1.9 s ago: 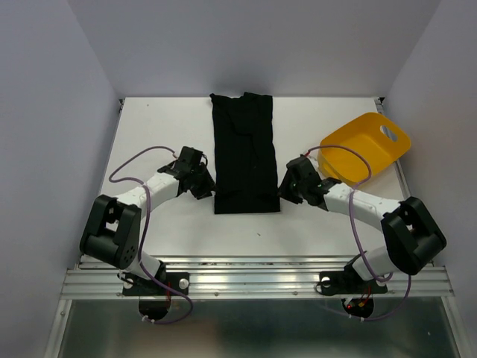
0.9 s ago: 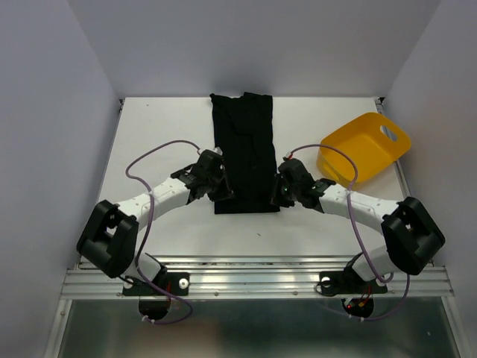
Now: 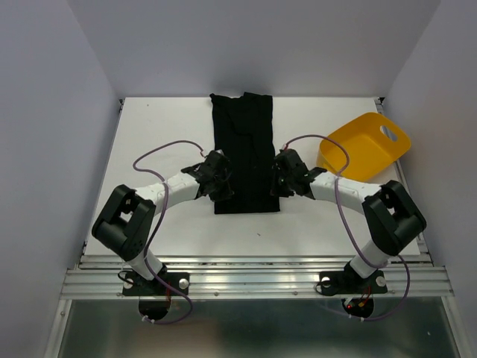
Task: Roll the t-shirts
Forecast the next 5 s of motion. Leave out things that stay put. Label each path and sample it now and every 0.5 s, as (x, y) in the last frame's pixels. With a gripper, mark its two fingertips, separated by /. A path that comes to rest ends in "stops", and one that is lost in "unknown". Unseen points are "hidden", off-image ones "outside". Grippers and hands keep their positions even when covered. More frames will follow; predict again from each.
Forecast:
robot's left gripper: (231, 197)/(231, 197) (222, 188)/(222, 188) (220, 196)/(220, 196) (217, 183)/(217, 183) (230, 208)/(230, 208) (227, 208)/(227, 208) (226, 196)/(226, 196) (225, 197)/(225, 197) (205, 196)/(210, 193) (207, 213)/(216, 207) (211, 212)/(218, 207)
robot's right gripper: (270, 193)/(270, 193) (246, 191)/(246, 191) (245, 202)/(245, 202) (243, 189)/(243, 189) (247, 206)/(247, 206) (254, 208)/(254, 208) (264, 201)/(264, 201) (266, 201)/(266, 201) (275, 197)/(281, 199) (274, 209)/(280, 213) (274, 209)/(276, 211)

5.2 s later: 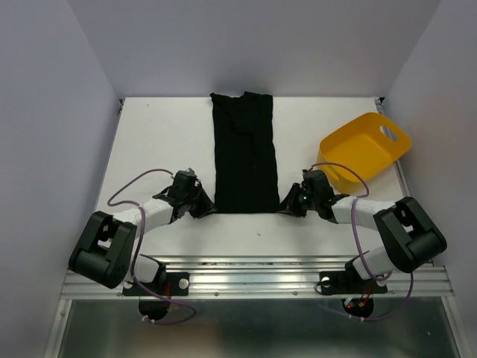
black t-shirt: (244, 154) (244, 155) (241, 160) (238, 165) stops
robot's left gripper: (215, 210)/(217, 208) (215, 209)/(215, 209) (213, 214)/(213, 214) (210, 223)/(210, 223) stops
robot's right gripper: (274, 210)/(276, 210) (275, 209)/(275, 209) (275, 211)/(275, 211) (274, 219)/(278, 221) (270, 212)/(270, 212) (270, 208)/(273, 209) (265, 228)/(270, 231) (264, 222)/(270, 225) (266, 220)/(271, 224) (270, 221)/(270, 221) (272, 217)/(272, 217)

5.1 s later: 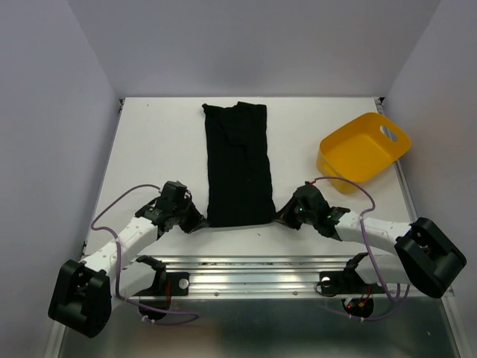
black t-shirt: (238, 166) (238, 163) (238, 159) (238, 155) stops
robot's left gripper: (208, 223)/(208, 223) (208, 214)/(208, 214) (209, 206)/(209, 206) (209, 196)/(209, 196) (209, 188)/(209, 188) (207, 182)/(208, 181) (200, 163)/(201, 162) (228, 180)/(228, 180) (230, 188)/(230, 188) (229, 183)/(229, 183) (234, 190)/(234, 190)
robot's right gripper: (272, 217)/(272, 217) (271, 211)/(271, 211) (270, 202)/(270, 202) (271, 191)/(271, 191) (270, 182)/(270, 182) (268, 177)/(270, 177) (268, 178)/(270, 179) (264, 167)/(272, 172) (253, 185)/(253, 185) (254, 181)/(254, 181) (241, 186)/(241, 186)

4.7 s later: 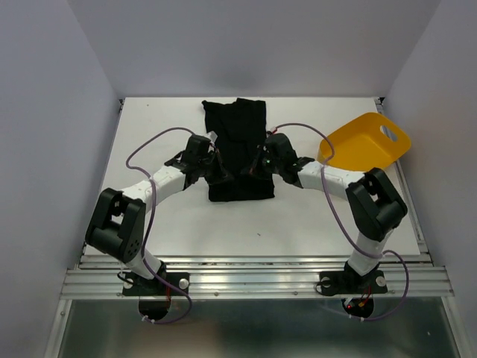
black t-shirt: (238, 151) (238, 152) (238, 152) (240, 156) (242, 165) stops
robot's left gripper: (234, 178)/(234, 178) (232, 192)/(232, 192) (221, 183)/(221, 183) (220, 191)/(220, 191) (213, 207)/(213, 207) (202, 225)/(217, 216) (209, 227)/(218, 220) (216, 222)/(219, 219) (218, 215)/(218, 215) (218, 211)/(218, 211) (217, 204)/(217, 204)
robot's right gripper: (241, 173)/(241, 173) (243, 187)/(243, 187) (254, 177)/(254, 177) (260, 189)/(260, 189) (268, 203)/(268, 203) (275, 209)/(286, 214) (273, 210)/(280, 214) (276, 210)/(279, 212) (279, 211)/(279, 211) (279, 210)/(279, 210) (279, 205)/(279, 205)

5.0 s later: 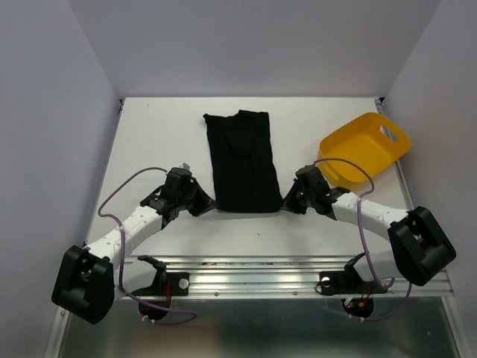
black t-shirt: (243, 163) (245, 170) (247, 175) (249, 177) (249, 177) (249, 177) (249, 177) (249, 177) (249, 175) (248, 172) (247, 168)
robot's left gripper: (217, 204)/(217, 204) (215, 212)/(215, 212) (210, 217)/(210, 217) (216, 216)/(216, 216) (224, 217)/(224, 217) (217, 220)/(230, 214) (216, 232)/(227, 225) (223, 231)/(226, 229) (226, 226)/(226, 226) (223, 219)/(223, 219) (221, 208)/(221, 208)
robot's right gripper: (279, 205)/(279, 205) (280, 214)/(280, 214) (280, 221)/(280, 221) (286, 211)/(286, 211) (280, 207)/(280, 207) (279, 197)/(291, 201) (279, 221)/(289, 227) (282, 224)/(284, 225) (283, 220)/(283, 220) (283, 217)/(283, 217) (282, 206)/(282, 206)

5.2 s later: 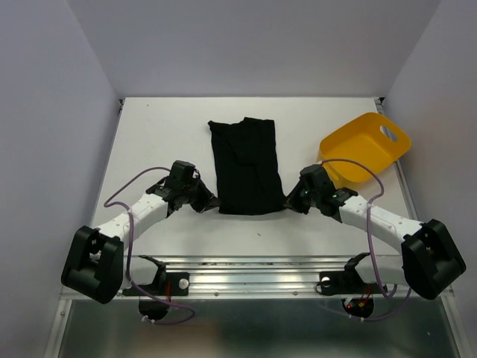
black t-shirt: (247, 167) (247, 168) (247, 175) (247, 176) (247, 176) (248, 178) (257, 184) (259, 184) (259, 183) stops
robot's left gripper: (221, 203)/(221, 203) (220, 209)/(220, 209) (218, 225)/(220, 223) (217, 204)/(217, 204) (223, 214)/(223, 214) (218, 220)/(218, 220) (209, 194)/(209, 194) (170, 155)/(170, 155) (161, 169)/(161, 169) (165, 177)/(165, 177) (166, 191)/(179, 181)
robot's right gripper: (281, 203)/(281, 203) (281, 208)/(281, 208) (282, 218)/(286, 221) (287, 197)/(287, 197) (280, 204)/(280, 204) (275, 212)/(275, 212) (262, 229)/(262, 229) (233, 206)/(248, 200) (227, 233)/(238, 216) (231, 232)/(241, 217) (236, 223)/(237, 222)

